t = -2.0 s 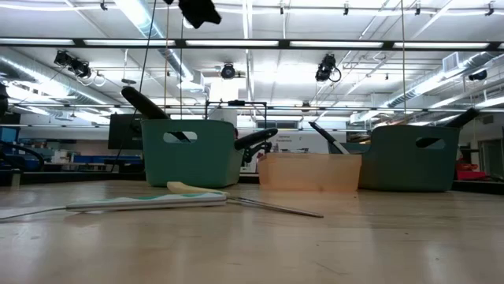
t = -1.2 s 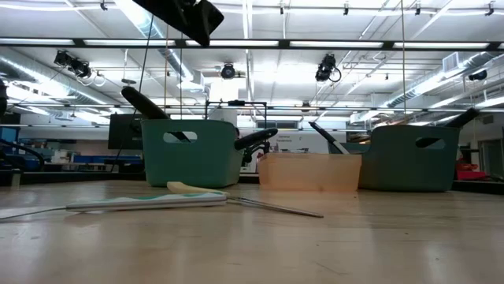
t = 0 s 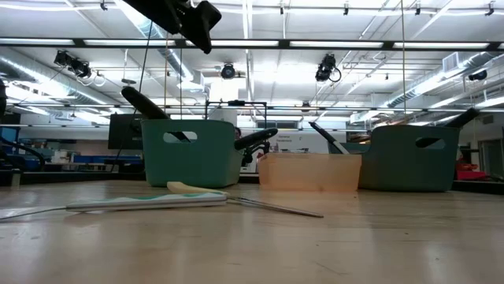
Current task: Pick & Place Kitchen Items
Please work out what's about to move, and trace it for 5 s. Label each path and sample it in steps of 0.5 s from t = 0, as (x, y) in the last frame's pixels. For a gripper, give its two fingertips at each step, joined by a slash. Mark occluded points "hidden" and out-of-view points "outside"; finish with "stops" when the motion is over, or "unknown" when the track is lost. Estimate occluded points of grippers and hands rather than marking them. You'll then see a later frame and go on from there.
robot's left gripper: (207, 50)/(177, 34) (211, 51)/(177, 34) (216, 86)/(182, 75) (227, 118)/(191, 113) (229, 120)/(199, 115) (202, 130)/(167, 125) (192, 154)/(157, 157) (213, 149)/(178, 154) (202, 164)/(165, 170) (205, 167)/(169, 173) (206, 190)/(168, 197)

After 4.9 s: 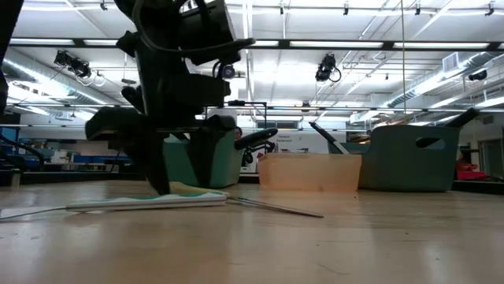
knife with pale yellow handle: (236, 200) (236, 200) (235, 200) (233, 200) (234, 200) (234, 200) (233, 201) (230, 201) (226, 201) (222, 200) (228, 155)
robot's left gripper: (203, 189)/(166, 197) (201, 193)/(161, 198) (191, 196)/(155, 199) (186, 196)/(160, 199) (182, 197)/(163, 199) (180, 197)/(165, 199) (175, 198)/(162, 199) (174, 198)/(161, 199) (175, 197)/(162, 197) (165, 193)/(152, 193) (177, 170)/(165, 169)

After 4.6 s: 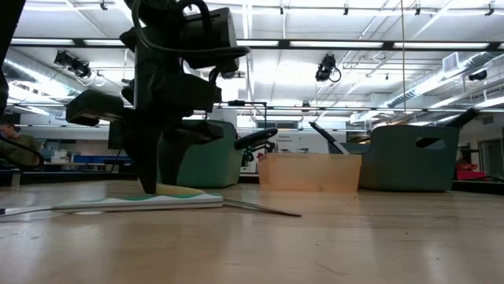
knife with pale yellow handle: (221, 200) (229, 148) (238, 95) (243, 63) hidden hidden hidden (227, 0) (233, 0) (240, 2) (249, 13)
robot's left gripper: (165, 192)/(152, 192) (179, 165)/(168, 165) (192, 119)/(181, 117) (194, 74)/(185, 72) (193, 44)/(185, 40) outside outside outside outside (235, 6)/(235, 1) (241, 26)/(242, 21)

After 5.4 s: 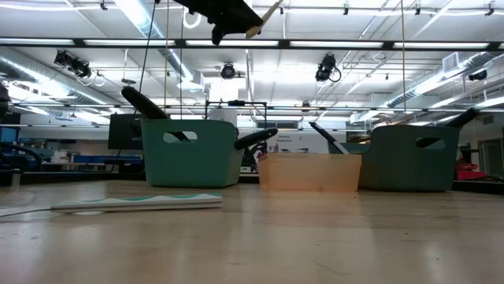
knife with pale yellow handle: (265, 17) (281, 18) (288, 21) (290, 39) (292, 80) (298, 95) (290, 83) (283, 79) (278, 86) (282, 85) (292, 103)
robot's left gripper: (260, 29)/(261, 23) (276, 29)/(278, 24) (274, 40)/(278, 35) (277, 51)/(281, 46) (284, 88)/(289, 84) (285, 107)/(290, 103) (282, 89)/(286, 85) (274, 83)/(279, 80) (266, 95)/(271, 92) (273, 91)/(278, 88) (280, 111)/(286, 108)

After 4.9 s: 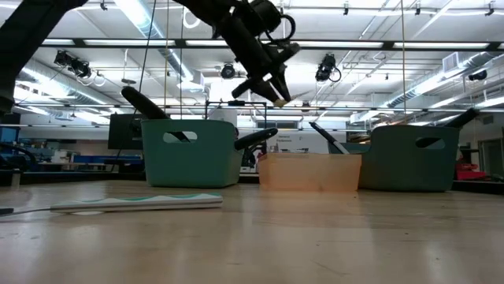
knife with pale yellow handle: (290, 99) (299, 123) (295, 133) (295, 136) (295, 139) (296, 143) (298, 148) (299, 152) (300, 157) (300, 160) (300, 163)
robot's left gripper: (281, 104)/(287, 100) (286, 128)/(292, 125) (286, 136)/(292, 132) (287, 143)/(293, 140) (286, 143)/(292, 140) (285, 143)/(291, 140) (287, 147)/(294, 144) (287, 157)/(294, 154) (287, 157)/(294, 154) (292, 155)/(300, 151) (286, 158)/(295, 154)

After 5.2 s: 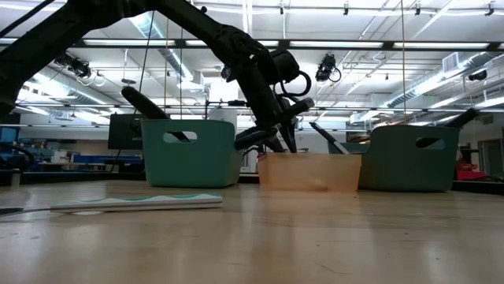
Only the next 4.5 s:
robot's left gripper: (286, 158)/(295, 154) (290, 154)/(299, 150) (289, 124)/(297, 120) (296, 120)/(298, 118) (296, 97)/(297, 97) (290, 70)/(290, 70) (286, 13)/(286, 13) outside outside outside

